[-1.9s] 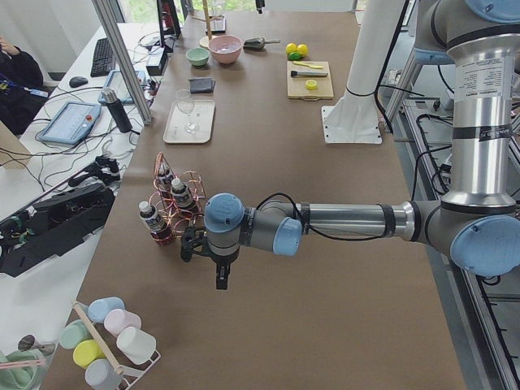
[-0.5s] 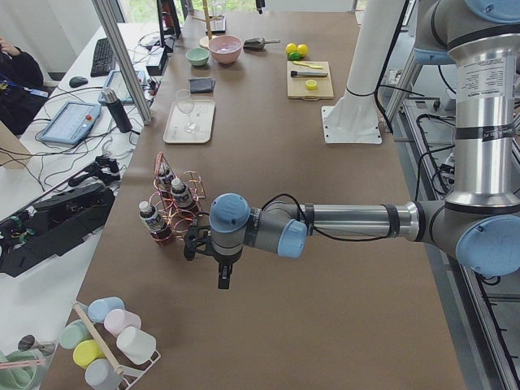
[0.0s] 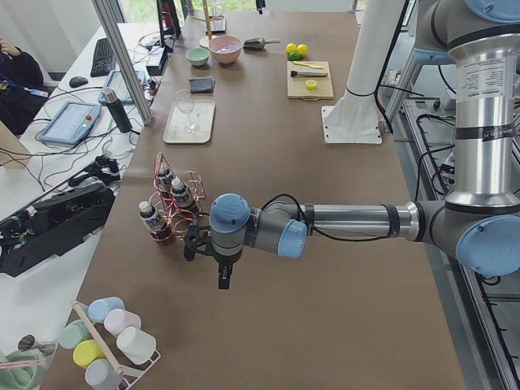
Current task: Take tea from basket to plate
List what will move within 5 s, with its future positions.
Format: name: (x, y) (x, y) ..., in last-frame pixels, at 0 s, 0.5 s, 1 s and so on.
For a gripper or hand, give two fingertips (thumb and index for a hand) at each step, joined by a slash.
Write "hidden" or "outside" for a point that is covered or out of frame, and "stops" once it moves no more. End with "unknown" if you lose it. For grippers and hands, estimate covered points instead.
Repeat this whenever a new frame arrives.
hand on the right: (2, 45)/(0, 40) (2, 43)/(0, 37) (2, 42)/(0, 35) (4, 43)/(2, 38) (40, 64)/(47, 69) (49, 68)/(56, 73) (58, 72)/(64, 76) (62, 74)/(68, 78) (63, 75)/(68, 79) (64, 76)/(69, 80) (53, 81)/(61, 85)
robot's left gripper: (224, 283)/(228, 254) (224, 283)/(228, 254) (224, 283)/(228, 254) (225, 283)/(228, 254) (225, 283)/(228, 254) (224, 282)/(228, 253) (223, 282)/(227, 253) (223, 282)/(227, 253) (217, 273)/(227, 245) (176, 227)/(194, 205) (161, 191)/(186, 176)

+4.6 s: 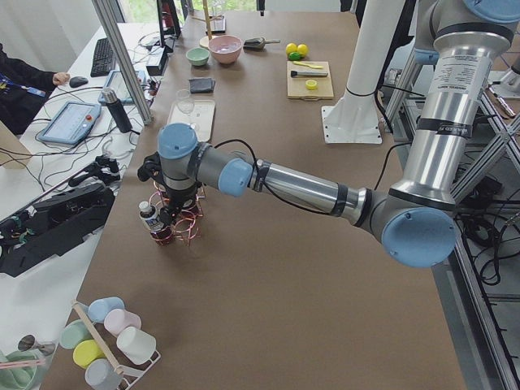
copper wire basket: (177, 205) (177, 205) (177, 205) (177, 205) (180, 203) (182, 201) (192, 188) (205, 167) (219, 147) (237, 137) (256, 128)
tea bottle with white cap: hidden hidden hidden (168, 182) (166, 182) (164, 183) (173, 169) (188, 148) (203, 128) (222, 119) (242, 112)
tea bottle with white cap: (155, 223) (155, 223) (155, 223) (155, 223) (161, 222) (166, 222) (176, 208) (190, 186) (203, 165) (223, 154) (242, 144)
tea bottle with white cap: (184, 199) (184, 199) (184, 199) (185, 199) (187, 196) (189, 194) (199, 180) (213, 161) (228, 141) (246, 132) (263, 124)
hand on the right: (64, 76)/(69, 80) (52, 81)/(60, 86) (40, 86)/(50, 92) (29, 90)/(41, 97) (31, 89)/(40, 95) (33, 89)/(39, 93) (32, 88)/(36, 93) (29, 87)/(33, 94) stops
robot's left gripper: (173, 222)/(191, 200) (161, 188)/(186, 174) (154, 170)/(183, 165) (150, 167)/(178, 163) (152, 170)/(172, 167) (155, 167)/(162, 166) (164, 145)/(172, 145) (183, 119)/(191, 119) (208, 100)/(215, 99) (243, 84)/(249, 82) (261, 79)/(267, 78)

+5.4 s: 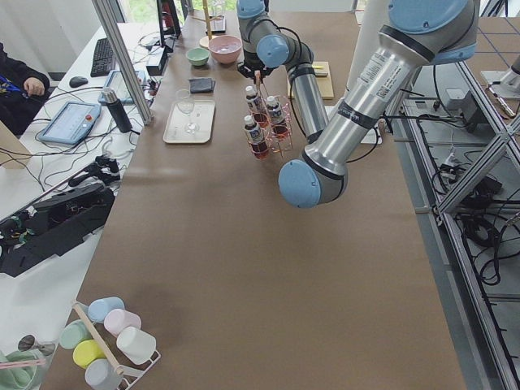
tea bottle with white cap: (256, 106) (257, 103) (259, 99) (260, 98) (261, 97) (260, 97) (259, 97) (260, 97) (260, 97) (260, 93) (257, 83)
tea bottle with white cap: (256, 137) (257, 133) (257, 128) stops
tea bottle with white cap: (276, 118) (277, 114) (278, 110) stops
robot's left gripper: (256, 83)/(261, 83) (258, 81)/(264, 80) (260, 76)/(265, 75) (264, 72)/(269, 72) (264, 77)/(269, 76) stops
robot's right gripper: (267, 19)/(268, 14) (266, 19)/(267, 14) (263, 9)/(263, 3) (265, 4)/(266, 0) (250, 17)/(255, 16) (245, 36)/(253, 35) (247, 56)/(257, 55) (243, 70)/(255, 66) (251, 82)/(259, 78) (255, 86)/(261, 83) (255, 82)/(259, 79)

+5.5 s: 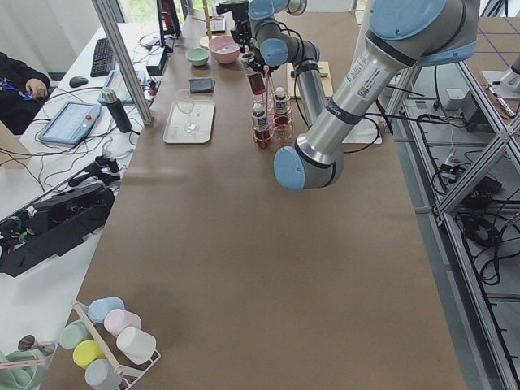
copper wire basket: (272, 113) (267, 109) (261, 108) (239, 124) (218, 140) (206, 162) (193, 184) (181, 201) (171, 209) (166, 214) (166, 214)
tea bottle with white cap: (253, 74) (217, 69) (185, 66) (190, 80) (194, 93) stops
tea bottle with white cap: (261, 126) (256, 122) (248, 122) (226, 139) (204, 156) (191, 180) (178, 204) (164, 222) (152, 229) (145, 233) (145, 233)
tea bottle with white cap: (281, 108) (276, 105) (269, 103) (248, 119) (228, 134) (215, 155) (202, 176) (190, 193) (179, 202) (173, 206) (173, 206)
robot's left gripper: (264, 77)/(269, 77) (264, 76)/(269, 76) (258, 68)/(263, 68) (237, 61)/(243, 61) (212, 95)/(219, 95) (191, 127)/(198, 127) (172, 151)/(179, 151) (155, 170)/(162, 169) (142, 179)/(149, 178) (139, 180)/(148, 179) (128, 177)/(156, 173)
robot's right gripper: (243, 53)/(248, 51) (203, 32)/(208, 31) (182, 47)/(186, 46) (186, 67)/(189, 64) (191, 75)/(193, 72) (192, 77)/(195, 73) (197, 54)/(203, 47) (223, 29)/(226, 21) (249, 10)/(249, 3) outside outside

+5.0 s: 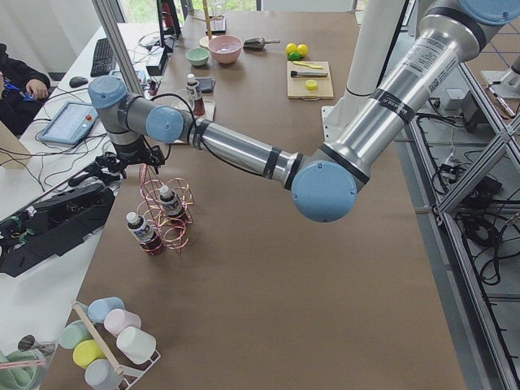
robot's left gripper: (128, 177)/(156, 174) (123, 167)/(153, 160) (130, 184)/(150, 165) (164, 248)/(167, 220) (205, 284)/(202, 254) (215, 289)/(210, 259) (211, 280)/(208, 251) (208, 270)/(205, 242) (211, 273)/(209, 246) (214, 283)/(214, 255) (216, 283)/(215, 255)

